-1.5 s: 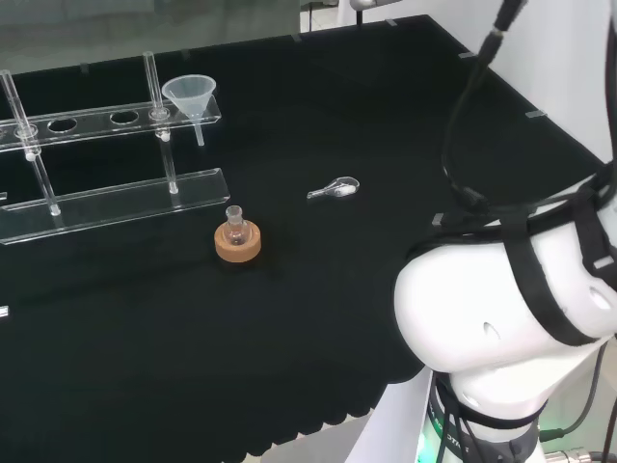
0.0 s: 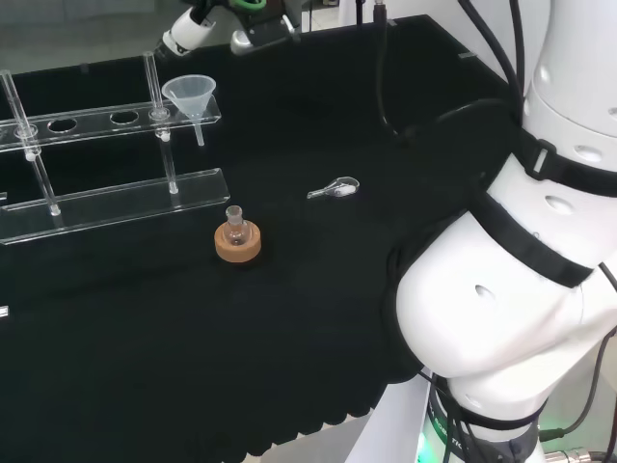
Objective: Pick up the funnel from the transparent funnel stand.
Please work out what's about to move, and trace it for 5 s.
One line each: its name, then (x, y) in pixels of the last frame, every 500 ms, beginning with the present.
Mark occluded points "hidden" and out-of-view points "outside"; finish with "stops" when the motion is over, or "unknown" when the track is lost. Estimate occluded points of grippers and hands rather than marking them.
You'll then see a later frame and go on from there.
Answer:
robot's hand: (166, 19) (169, 15) (168, 50) (176, 69) (176, 76) (178, 85) (185, 90) (193, 92) (212, 96) (205, 87) (204, 75)

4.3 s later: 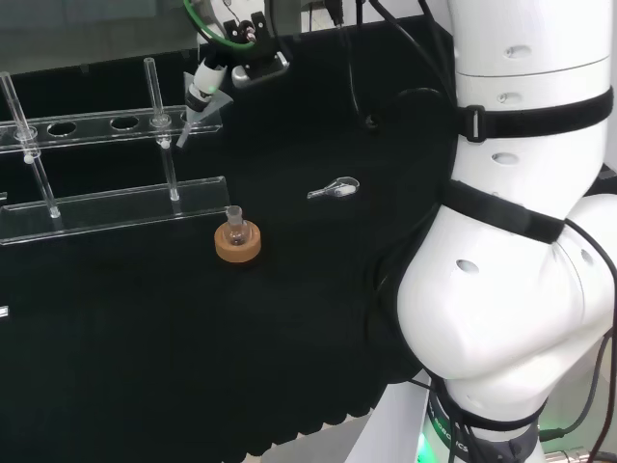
translucent plastic funnel: (201, 106) (194, 110) (193, 107) (193, 107) (193, 107) (194, 109) (195, 110) (206, 98) (219, 83) (226, 71) (222, 62)
robot's hand: (214, 92) (202, 79) (193, 59) (190, 79) (184, 93) (181, 97) (194, 104) (204, 97) (225, 82) (231, 53) (228, 49)

